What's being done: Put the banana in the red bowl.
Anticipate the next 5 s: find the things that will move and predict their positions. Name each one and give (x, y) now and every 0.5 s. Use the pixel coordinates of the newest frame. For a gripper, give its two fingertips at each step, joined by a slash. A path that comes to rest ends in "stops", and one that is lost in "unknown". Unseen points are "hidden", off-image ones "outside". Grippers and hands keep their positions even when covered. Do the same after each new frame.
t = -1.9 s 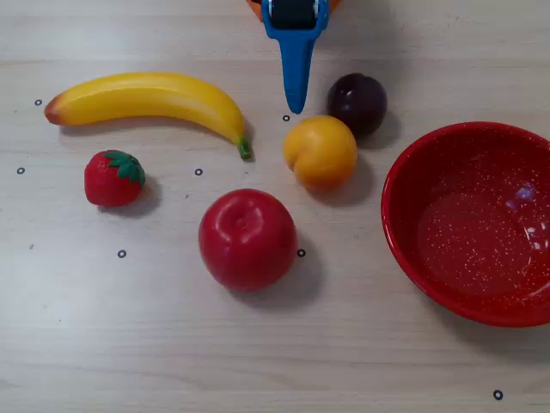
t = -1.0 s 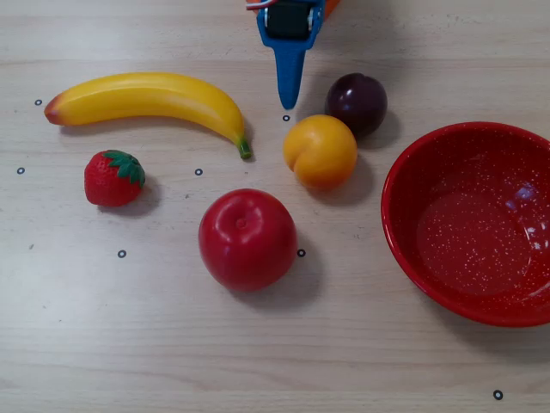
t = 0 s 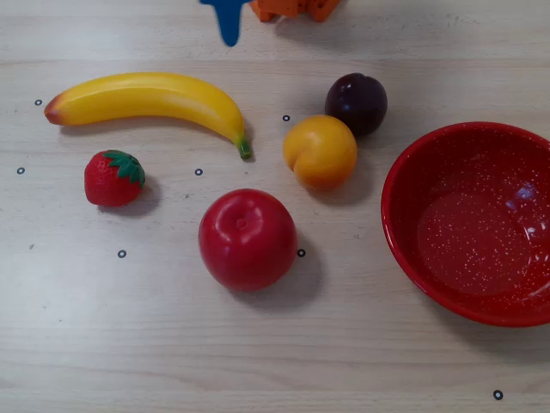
blue gripper: (230, 45)/(232, 40) (180, 80)/(187, 26) (146, 106)/(162, 19) (147, 122)/(169, 29) (144, 145)/(170, 47) (139, 157)/(166, 62) (143, 162)/(166, 70) (151, 157)/(166, 72) (158, 153)/(165, 75) (156, 148)/(156, 80) (147, 132)/(149, 86)

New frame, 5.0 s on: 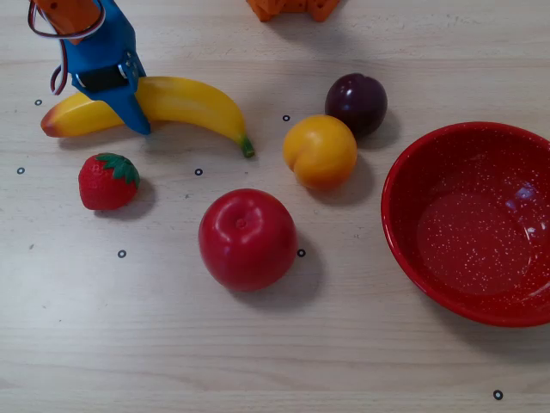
yellow banana: (150, 105) (153, 99) (140, 72) (133, 62) (227, 55) (402, 87) (499, 131) (478, 193) (466, 232) stops
blue gripper: (147, 132)/(149, 86) (150, 126)/(152, 80) (137, 100)/(140, 52) (125, 92)/(133, 42) (223, 92)/(221, 43) (390, 124)/(357, 79) (493, 150)/(442, 112) (498, 164)/(452, 141) (455, 154)/(425, 143) (350, 118)/(345, 113) (298, 108)/(298, 104)

